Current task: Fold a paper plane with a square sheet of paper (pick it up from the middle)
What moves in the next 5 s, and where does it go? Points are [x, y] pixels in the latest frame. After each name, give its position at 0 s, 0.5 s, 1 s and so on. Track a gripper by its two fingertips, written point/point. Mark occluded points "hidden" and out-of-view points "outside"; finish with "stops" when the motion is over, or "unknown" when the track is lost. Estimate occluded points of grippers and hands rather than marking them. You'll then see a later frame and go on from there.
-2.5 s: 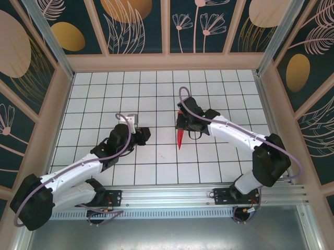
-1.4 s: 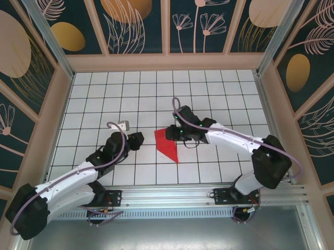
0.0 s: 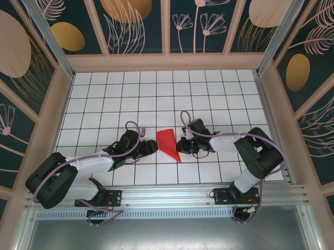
robot's left gripper: [153, 148]/[158, 146] [158, 151]/[164, 148] [159, 149]/[165, 146] [161, 147]/[167, 144] [168, 142]/[168, 141] [169, 140]/[169, 140] [168, 141]/[168, 141] [168, 141]/[168, 141] [163, 142]/[169, 139] [157, 136]/[165, 133] [163, 140]/[169, 137]

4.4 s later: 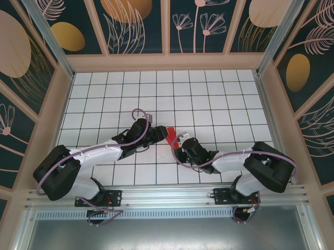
robot's left gripper: [158, 135]/[166, 131] [162, 139]/[168, 136] [167, 143]/[173, 140] [172, 141]/[177, 138] [172, 142]/[178, 139] stops
robot's right gripper: [176, 150]/[176, 150] [176, 150]/[176, 150] [175, 151]/[175, 151] [175, 151]/[175, 151] [173, 152]/[176, 152] [176, 153]/[177, 154] [178, 154]/[178, 154] [178, 154]/[179, 154] [178, 154]/[181, 155] [180, 156]/[180, 156] [179, 153]/[182, 154]

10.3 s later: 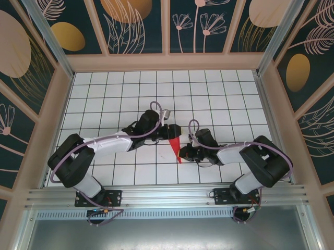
robot's left gripper: [175, 132]/[182, 131] [173, 141]/[179, 140] [172, 142]/[178, 140] [171, 135]/[177, 134] [166, 125]/[173, 124] [161, 123]/[167, 122] [159, 130]/[164, 128] [158, 131]/[164, 129] [159, 140]/[165, 138] [159, 144]/[164, 141] [161, 143]/[167, 140]
robot's right gripper: [178, 155]/[179, 155] [178, 155]/[179, 155] [178, 155]/[179, 155] [178, 156]/[178, 156] [178, 156]/[178, 156] [176, 155]/[178, 155] [175, 139]/[183, 140] [174, 136]/[182, 137] [175, 140]/[181, 140] [178, 146]/[179, 146] [177, 147]/[178, 147]

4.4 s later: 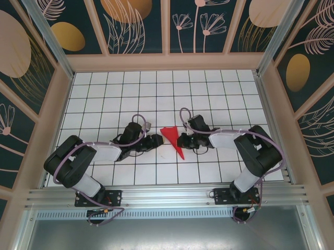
red folded paper: [173, 139] [171, 141] [171, 142] [170, 142] [169, 143] [170, 142] [170, 142] [173, 137] [176, 127] stops
robot's left gripper: [159, 144]/[164, 141] [161, 143]/[166, 140] [164, 141]/[167, 139] [162, 144]/[162, 144] [162, 145]/[162, 144] [162, 145]/[162, 144] [162, 144]/[162, 144] [149, 134]/[154, 132] [144, 134]/[150, 132] stops
robot's right gripper: [178, 144]/[179, 144] [177, 147]/[178, 147] [175, 142]/[180, 144] [172, 142]/[177, 143] [171, 144]/[177, 144] [166, 147]/[171, 147] [170, 147]/[170, 147] [178, 130]/[178, 130] [176, 130]/[178, 130] [176, 130]/[177, 130] [175, 130]/[180, 129]

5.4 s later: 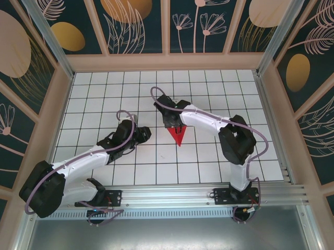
robot's left gripper: [143, 133]/[149, 131] [139, 130]/[146, 128] [139, 130]/[146, 128] [140, 132]/[146, 130] [140, 133]/[147, 131] [140, 134]/[147, 132] [141, 134]/[147, 132] [141, 134]/[147, 132] [139, 132]/[146, 130] [139, 133]/[146, 131] [121, 125]/[135, 122]
robot's right gripper: [170, 123]/[179, 122] [178, 113]/[189, 113] [176, 119]/[185, 120] [177, 119]/[180, 119] [172, 120]/[177, 119] [166, 116]/[173, 116] [172, 131]/[182, 130] [170, 136]/[173, 136] [179, 131]/[179, 131] [178, 129]/[184, 128] [190, 104]/[208, 106]

